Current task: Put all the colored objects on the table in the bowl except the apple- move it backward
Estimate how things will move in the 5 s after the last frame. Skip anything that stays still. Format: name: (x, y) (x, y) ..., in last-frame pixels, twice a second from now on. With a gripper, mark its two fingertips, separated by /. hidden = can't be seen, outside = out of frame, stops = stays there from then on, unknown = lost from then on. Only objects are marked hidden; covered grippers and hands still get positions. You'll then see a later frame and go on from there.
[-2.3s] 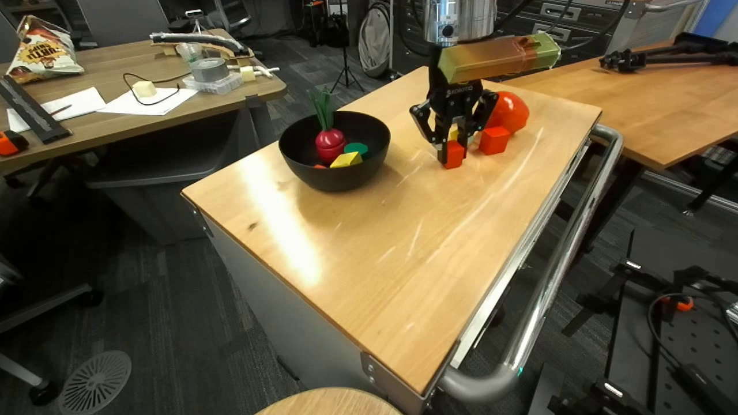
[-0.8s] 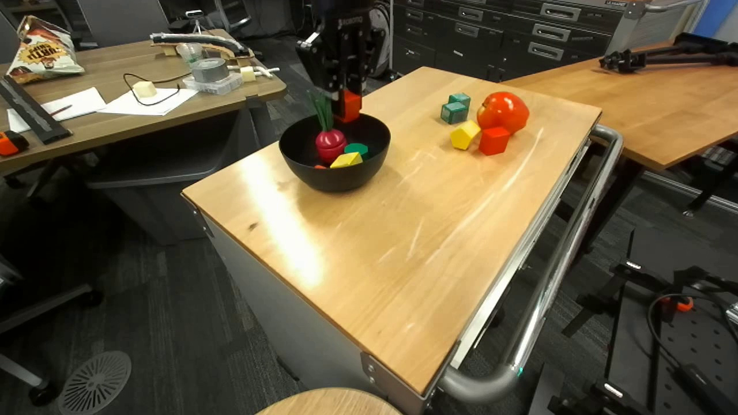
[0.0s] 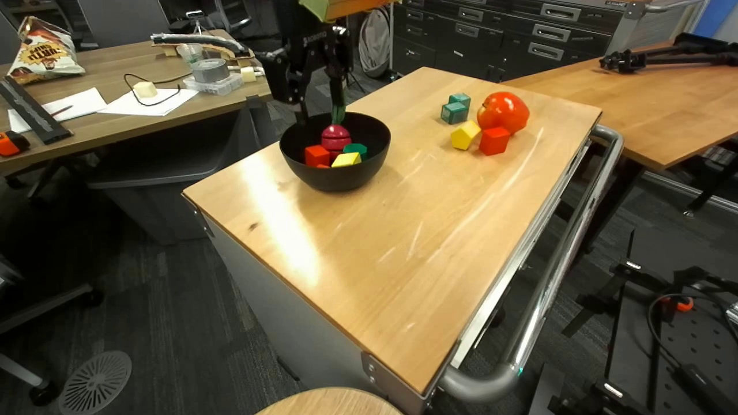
large teal block: (453, 113) (453, 113) (453, 113) (453, 113) (453, 113) (447, 108) (436, 100) (425, 93) (379, 58) (331, 91) (320, 118)
gripper: (336, 108)/(306, 127) (398, 38)/(358, 51) (436, 78)/(403, 92) (444, 79)/(411, 94) (470, 90)/(434, 105) (472, 112)/(436, 123) (459, 123)/(440, 128) (445, 112)/(426, 116) (400, 71)/(379, 75) (346, 103)/(327, 111) (337, 135)/(319, 143)

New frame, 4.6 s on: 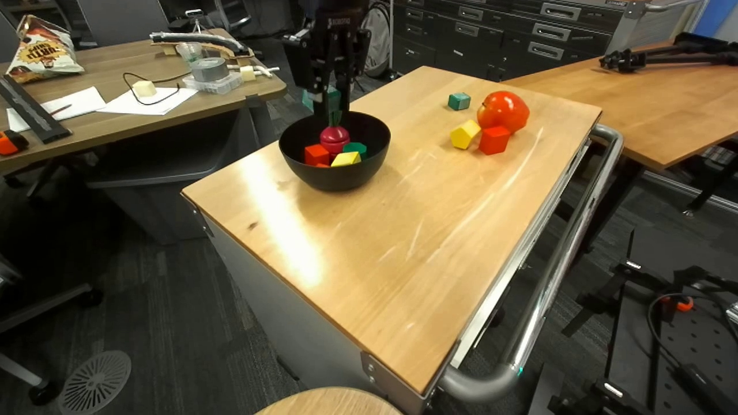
large teal block: (322, 100) (320, 122) (319, 144) (317, 165) stops
teal cube block: (459, 103) (459, 103) (459, 103) (459, 103) (459, 103) (459, 103) (459, 103) (457, 102) (429, 91) (391, 82) (374, 99)
gripper: (342, 113)/(323, 121) (339, 132)/(318, 140) (399, 48)/(365, 54) (441, 53)/(407, 58) (445, 62)/(412, 70) (467, 80)/(436, 87) (471, 102)/(443, 110) (464, 106)/(452, 109) (436, 98)/(422, 99) (396, 81)/(383, 84) (358, 113)/(345, 119)

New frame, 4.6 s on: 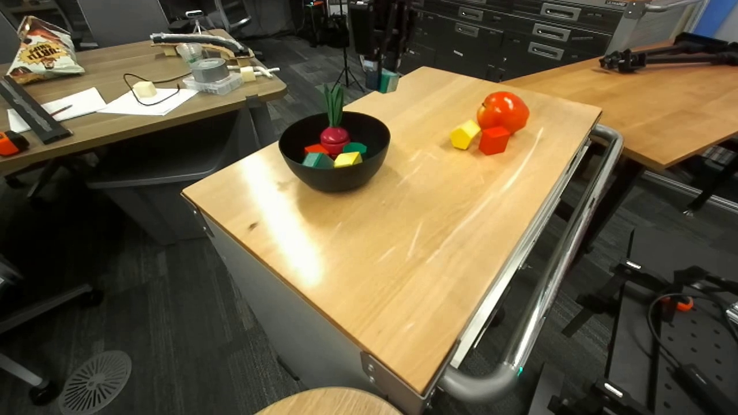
teal cube block: (384, 81) (372, 104) (360, 127) (352, 143) stops
yellow pentagonal block: (465, 136) (465, 136) (465, 136) (465, 136) (465, 136) (465, 136) (452, 126) (401, 93) (338, 76) (312, 127) (314, 132)
gripper: (388, 88)/(375, 91) (359, 117)/(344, 124) (410, 89)/(380, 98) (446, 81)/(420, 90) (459, 107)/(435, 119) (473, 128)/(453, 142) (474, 139)/(464, 146) (442, 98)/(432, 104) (345, 83)/(331, 90) (328, 130)/(310, 140) (385, 71)/(350, 85)

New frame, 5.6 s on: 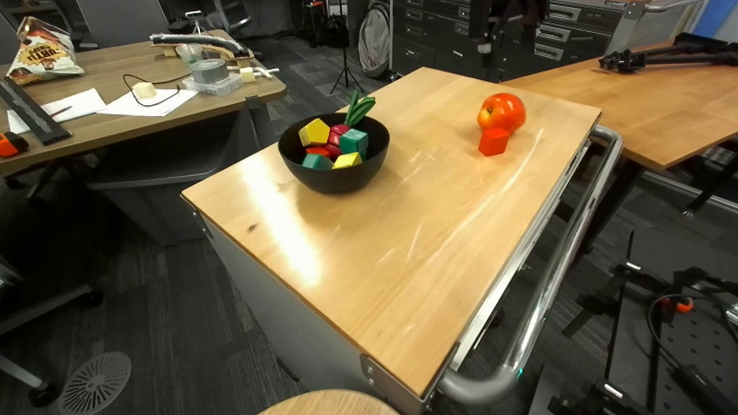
red prism block: (494, 141) (494, 141) (494, 141) (494, 141) (494, 141) (494, 141) (487, 125) (474, 97) (462, 68) (376, 38) (339, 98)
gripper: (526, 57)/(491, 71) (522, 77)/(486, 87) (523, 86)/(486, 93) (521, 100)/(484, 109) (521, 117)/(482, 129) (522, 134)/(482, 146) (503, 144)/(468, 153) (493, 147)/(476, 152) (467, 84)/(450, 90) (374, 40)/(356, 48) (339, 101)/(326, 112)

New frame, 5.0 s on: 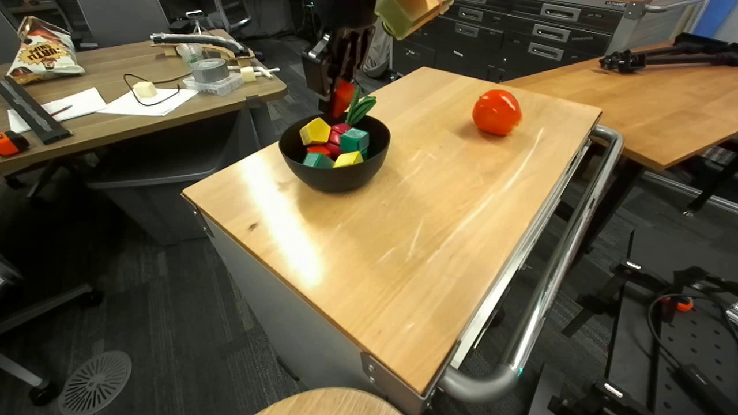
red prism block: (339, 98) (336, 134) (336, 146) stops
red apple: (497, 112) (497, 112) (497, 112) (497, 112) (497, 112) (496, 113) (485, 105) (458, 77) (433, 49) (428, 44) (442, 62)
gripper: (339, 101)/(326, 112) (356, 72)/(334, 94) (463, 8)/(447, 37) (475, 40)/(457, 70) (506, 75)/(484, 103) (517, 103)/(492, 129) (511, 109)/(485, 128) (477, 78)/(445, 92) (443, 47)/(409, 58) (440, 50)/(407, 57) (459, 72)/(428, 76)

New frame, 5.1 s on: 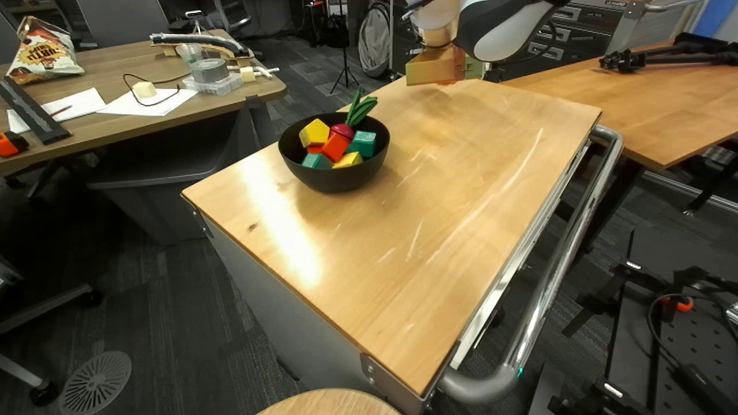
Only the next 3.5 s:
red apple: (444, 65) (439, 62) (427, 66) (423, 69) stops
gripper: (461, 73)/(430, 77) (461, 71)/(430, 74) (453, 71)/(422, 75) (449, 75)/(419, 80) (432, 79)/(402, 82) (433, 81)/(401, 86) (433, 61)/(396, 65) (444, 1)/(401, 11)

